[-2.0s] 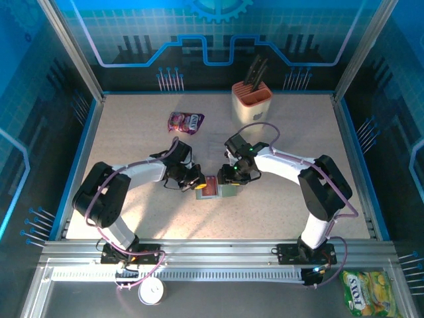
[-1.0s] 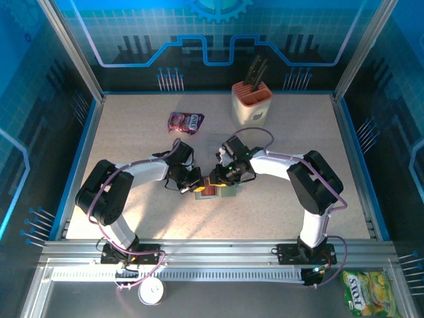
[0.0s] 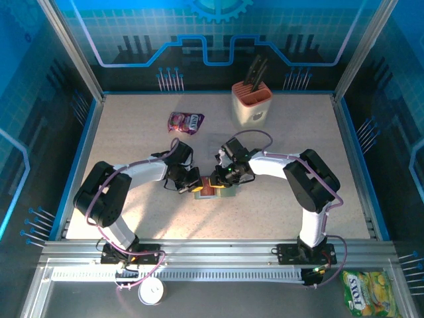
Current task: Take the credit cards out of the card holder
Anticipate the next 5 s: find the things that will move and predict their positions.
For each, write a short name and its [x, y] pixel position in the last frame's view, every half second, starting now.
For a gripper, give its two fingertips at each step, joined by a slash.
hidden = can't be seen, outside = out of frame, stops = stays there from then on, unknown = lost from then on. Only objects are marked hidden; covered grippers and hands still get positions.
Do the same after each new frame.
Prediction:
red credit card: [207, 185] [208, 185] [209, 185] [210, 185] [212, 185] [213, 185] [213, 185] [215, 184] [218, 182] [220, 179] [220, 168]
robot's left gripper: [201, 188]/[201, 188] [201, 188]/[201, 188] [201, 188]/[201, 188] [201, 188]/[201, 188] [205, 186]/[205, 186] [205, 188]/[205, 188] [205, 188]/[206, 188] [206, 188]/[206, 188] [206, 188]/[206, 187] [205, 186]/[206, 186] [205, 176]/[205, 176]
robot's right gripper: [211, 185]/[214, 186] [209, 185]/[215, 186] [211, 186]/[218, 186] [211, 184]/[218, 184] [216, 184]/[223, 186] [216, 183]/[222, 185] [216, 185]/[220, 186] [217, 185]/[219, 186] [220, 182]/[222, 183] [223, 180]/[224, 180] [224, 164]/[224, 164]

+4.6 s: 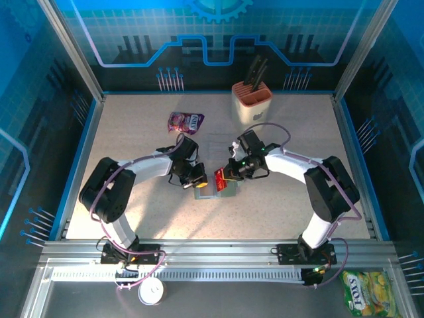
red credit card: [221, 179] [220, 166] [219, 152] [219, 143] [222, 148] [222, 152] [221, 155] stops
robot's left gripper: [206, 184]/[206, 184] [204, 174]/[204, 174] [199, 169]/[199, 169] [190, 163]/[191, 163] stops
robot's right gripper: [224, 178]/[225, 178] [224, 164]/[224, 163] [226, 155]/[226, 155] [220, 141]/[220, 141] [224, 147]/[224, 147] [224, 150]/[224, 149] [222, 156]/[222, 155] [222, 155]/[222, 152] [222, 147]/[222, 147] [222, 149]/[222, 149] [221, 141]/[221, 140]

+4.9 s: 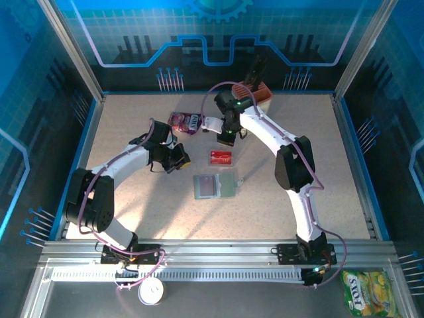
robot's left gripper: [189, 163]/[189, 163] [191, 167]/[191, 167] [196, 187]/[196, 186] [195, 190]/[195, 190] [195, 191]/[195, 191] [194, 191]/[195, 191] [194, 191]/[194, 191] [194, 191]/[194, 191] [193, 188]/[194, 188] [200, 181]/[202, 180] [203, 185]/[206, 183]
robot's right gripper: [221, 142]/[221, 141] [222, 149]/[225, 147] [220, 167]/[223, 167] [211, 174]/[216, 174] [205, 181]/[213, 183] [203, 185]/[211, 187] [206, 187]/[213, 189] [207, 187]/[215, 189] stops

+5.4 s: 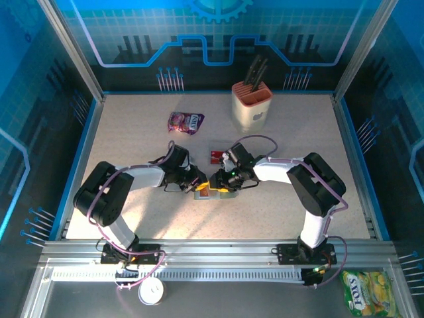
robot's left gripper: [206, 185]/[208, 184] [208, 185]/[210, 183] [219, 183]/[221, 181] [225, 184]/[229, 182] [227, 182]/[230, 180] [218, 183]/[222, 181] [207, 181]/[209, 179] [201, 186]/[203, 184] [199, 185]/[200, 185] stops
robot's right gripper: [210, 188]/[218, 190] [212, 179]/[220, 181] [229, 172]/[236, 175] [236, 172]/[243, 175] [236, 173]/[243, 175] [228, 176]/[236, 178] [217, 179]/[225, 181] [211, 182]/[218, 183] [209, 183]/[216, 184] stops

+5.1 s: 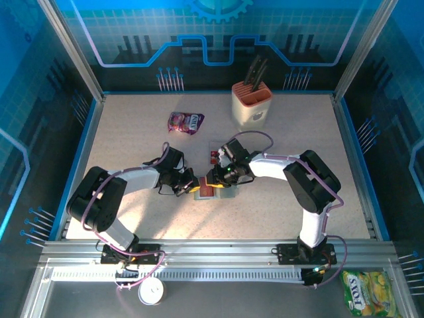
red credit card: [207, 186] [207, 187] [210, 187] [211, 187] [211, 187] [211, 187] [211, 187] [211, 187] [211, 186] [214, 184] [218, 183]
robot's right gripper: [207, 184]/[213, 185] [207, 184]/[213, 185] [209, 185]/[216, 186] [210, 184]/[216, 185] [211, 183]/[218, 184] [213, 185]/[220, 186] [213, 185]/[220, 186] [211, 185]/[217, 186] [214, 185]/[216, 186] [216, 184]/[217, 184] [220, 181]/[221, 181]

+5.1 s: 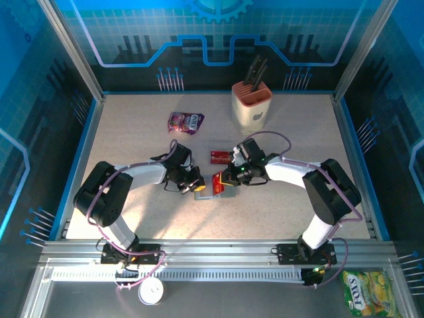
red credit card: [219, 183] [222, 175] [226, 166] [226, 160] [225, 155] [223, 152] [221, 158] stops
robot's left gripper: [204, 187]/[204, 187] [206, 182]/[206, 182] [205, 176]/[205, 176] [202, 172]/[202, 172] [201, 171]/[202, 171] [202, 172]/[202, 172] [201, 173]/[202, 173] [199, 180]/[199, 180] [194, 188]/[194, 188] stops
robot's right gripper: [221, 182]/[222, 182] [225, 172]/[225, 172] [228, 162]/[229, 162] [226, 152]/[227, 151] [224, 145]/[224, 144] [225, 150]/[225, 148] [225, 153]/[226, 150] [218, 154]/[222, 150] [210, 167]/[215, 165] [208, 176]/[212, 176] [205, 181]/[211, 181]

